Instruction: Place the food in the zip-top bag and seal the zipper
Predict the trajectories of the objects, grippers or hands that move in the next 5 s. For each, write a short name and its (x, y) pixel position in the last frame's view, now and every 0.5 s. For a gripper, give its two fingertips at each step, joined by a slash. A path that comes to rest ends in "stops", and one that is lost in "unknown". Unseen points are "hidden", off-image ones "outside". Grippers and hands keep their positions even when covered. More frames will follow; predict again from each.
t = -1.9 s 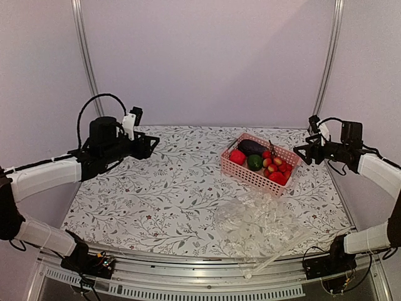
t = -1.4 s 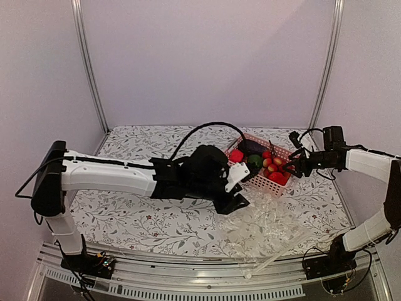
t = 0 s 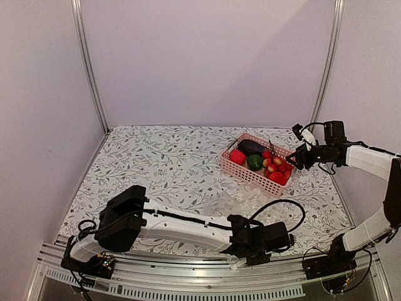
clear zip-top bag: (252, 222) (210, 202) (202, 193) (201, 192) (199, 188) (188, 167) (186, 157) (190, 158) stops
pink plastic basket: (260, 164) (260, 164) (260, 164) (260, 164) (260, 164) (260, 164) (263, 164) (268, 169) (272, 175) stops
purple eggplant: (253, 149) (253, 149) (253, 149) (253, 149) (253, 149) (253, 149) (259, 149) (267, 153) (270, 158) stops
green pepper: (254, 162) (254, 162) (254, 162) (254, 162) (254, 162) (254, 162) (256, 161) (260, 165) (264, 172) stops
bunch of red fruit: (276, 165) (276, 165) (276, 165) (276, 165) (276, 165) (276, 165) (276, 166) (279, 172) (284, 178) stops
red tomato: (237, 157) (237, 157) (237, 157) (237, 157) (237, 157) (237, 157) (241, 154) (247, 156) (251, 162) stops
orange-red vegetable: (277, 179) (277, 179) (277, 179) (277, 179) (277, 179) (277, 179) (270, 180) (269, 187) (273, 194) stops
robot's left gripper: (261, 243)/(262, 249) (210, 203)/(218, 215) (220, 201)/(231, 214) (211, 203)/(220, 214) (206, 203)/(206, 203) (188, 167)/(188, 167) (187, 157)/(187, 157) (191, 157)/(191, 157) stops
robot's right gripper: (287, 158)/(297, 150) (285, 161)/(295, 153) (285, 162)/(294, 154) (285, 161)/(293, 154) (285, 156)/(294, 150) (283, 142)/(290, 139) (285, 154)/(287, 153) (300, 179)/(302, 178) (298, 150)/(304, 147) (274, 140)/(278, 136) (264, 151)/(271, 144)

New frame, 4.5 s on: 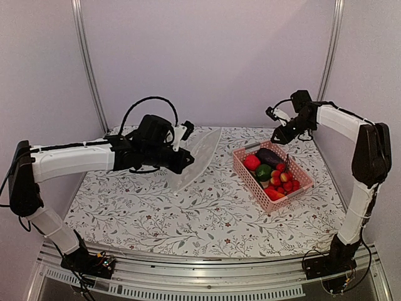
clear zip-top bag: (192, 159) (192, 159) (193, 160) (193, 161) (199, 157) (210, 148) (224, 143) (233, 145) (222, 147) (216, 149) (219, 149)
purple eggplant: (270, 158) (270, 158) (272, 158) (273, 157) (270, 140) (259, 113) (244, 99) (230, 101) (230, 114) (227, 124) (222, 152)
robot's left gripper: (193, 160)/(193, 160) (192, 160)/(192, 160) (192, 160)/(192, 160) (191, 164)/(191, 164) (196, 156)/(196, 156) (215, 139)/(215, 139) (226, 131)/(226, 131) (231, 133)/(231, 133) (221, 133)/(221, 133) (217, 135)/(217, 135) (213, 136)/(213, 136)
robot's right gripper: (272, 141)/(277, 137) (264, 152)/(271, 145) (263, 159)/(271, 150) (266, 162)/(275, 155) (264, 139)/(274, 132) (259, 120)/(262, 113) (254, 99)/(248, 88) (233, 100)/(227, 90) (231, 117)/(230, 108) (224, 120)/(230, 117) (221, 113)/(231, 113)

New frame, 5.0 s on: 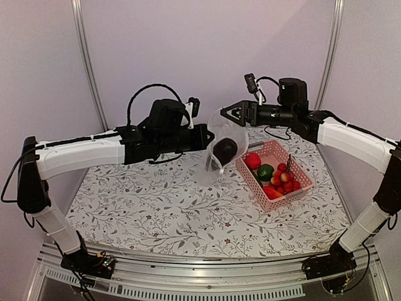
clear zip-top bag: (219, 149) (211, 155) (196, 159) (193, 160) (195, 158) (194, 161) stops
purple eggplant: (222, 154) (197, 178) (189, 183) (186, 184) (191, 174) (186, 179) stops
green pepper: (266, 172) (266, 172) (266, 172) (266, 172) (266, 172) (266, 172) (266, 172) (266, 172) (266, 172) (265, 171) (263, 157)
robot's left gripper: (213, 136)/(213, 136) (204, 141)/(204, 141) (181, 141)/(181, 141) (181, 145)/(181, 145) (179, 141)/(179, 141) stops
robot's right gripper: (221, 113)/(232, 113) (226, 113)/(237, 110) (267, 119)/(276, 115) (275, 150)/(283, 145) (285, 156)/(292, 151) (287, 160)/(295, 156) (276, 157)/(284, 151) (264, 169)/(274, 160) (259, 176)/(271, 166) (260, 174)/(269, 167) (261, 165)/(270, 158)

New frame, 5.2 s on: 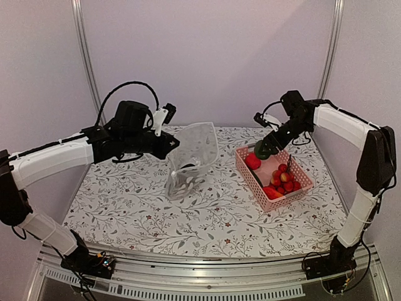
clear zip-top bag: (192, 160) (192, 160) (189, 162) (186, 164) (184, 164) (182, 160) (179, 162) (175, 162) (168, 165) (175, 173) (174, 175)
purple eggplant: (184, 178) (184, 178) (180, 180) (175, 182) (174, 183) (169, 179) (168, 179) (165, 179) (158, 183) (166, 193) (166, 196)
green pepper: (263, 150) (227, 125) (206, 138) (197, 154) (187, 174) (185, 171) (184, 171) (181, 171) (176, 174) (182, 182) (182, 185)
robot's left gripper: (178, 143)/(178, 143) (178, 144)/(178, 144) (177, 142)/(177, 142) (180, 143)/(180, 143) (179, 144)/(179, 144) (170, 141)/(170, 141) (169, 142)/(169, 142) (170, 141)/(170, 141) (167, 130)/(169, 130) (160, 127)/(169, 128) (154, 145)/(164, 145)
robot's right gripper: (260, 153)/(268, 145) (228, 128)/(233, 115) (202, 144)/(207, 129) (199, 153)/(209, 132) (197, 150)/(208, 128) (208, 144)/(216, 120) (200, 166)/(199, 146) (181, 174)/(181, 174) (170, 157)/(169, 157) (170, 160)/(170, 160) (164, 167)/(164, 167)

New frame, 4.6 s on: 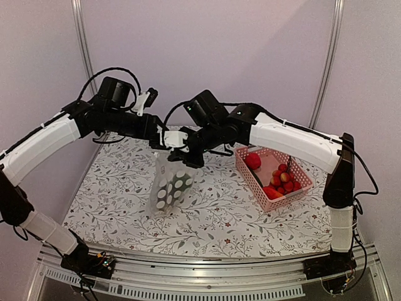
clear zip-top bag: (175, 173) (174, 176) (172, 176) (173, 177) (173, 175) (174, 173) (174, 172) (173, 172) (173, 172) (175, 171) (199, 172)
purple eggplant: (166, 193) (166, 197) (163, 198) (162, 198) (163, 196) (163, 194) (163, 194) (162, 193) (162, 193) (162, 192) (184, 192)
green pepper: (182, 182) (183, 186) (182, 186) (183, 189) (183, 189) (183, 187) (183, 187) (182, 186) (182, 186) (184, 186) (207, 188)
bunch of red fruit: (284, 178) (284, 178) (284, 178) (284, 178) (284, 178) (284, 178) (284, 178) (284, 178) (285, 178) (285, 166) (272, 142)
robot's left gripper: (158, 131)/(168, 132) (157, 148)/(163, 148) (154, 152)/(160, 151) (160, 154)/(160, 154) (159, 151)/(159, 151) (159, 152)/(159, 152) (160, 153)/(160, 153) (158, 151)/(158, 151) (159, 151)/(159, 151) (161, 150)/(161, 150) (186, 151)/(186, 151)
robot's right gripper: (169, 161)/(169, 161) (165, 170)/(165, 170) (166, 167)/(166, 166) (167, 173)/(167, 168) (195, 151)/(195, 135) (270, 161)/(275, 155) (289, 150)/(296, 146) (286, 156)/(292, 152) (286, 159)/(289, 158) (287, 153)/(288, 152) (277, 118)/(277, 118)

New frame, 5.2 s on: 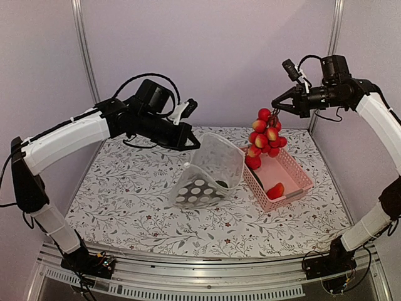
clear zip-top bag: (210, 172) (220, 179) (220, 179) (220, 179) (220, 179) (221, 179) (221, 179) (221, 180) (219, 181) stops
purple eggplant: (194, 192) (211, 189) stops
green pepper: (218, 189) (231, 196) (231, 196) (231, 196) (231, 195) (231, 194) hidden hidden hidden hidden hidden
bunch of red fruit: (266, 134) (248, 134) (228, 150) (225, 160) (226, 168) (229, 169) (228, 173) (226, 177) (224, 180) stops
robot's left gripper: (199, 146)/(199, 146) (207, 155)/(207, 155) (209, 154)/(209, 154) (209, 154)/(209, 154) (208, 157)/(208, 157) (207, 157)/(207, 157) (208, 157)/(208, 157) (208, 156)/(208, 156) (204, 153)/(208, 153) (197, 161)/(201, 162) (198, 163)/(199, 164)
robot's right gripper: (272, 105)/(273, 104) (255, 100)/(254, 99) (234, 114)/(233, 113) (227, 126)/(227, 125) (226, 135)/(226, 134) (227, 140)/(227, 139) (221, 157)/(222, 150) (226, 189)/(223, 175) (225, 198)/(223, 185) (218, 181)/(218, 179) (219, 176)/(219, 176)

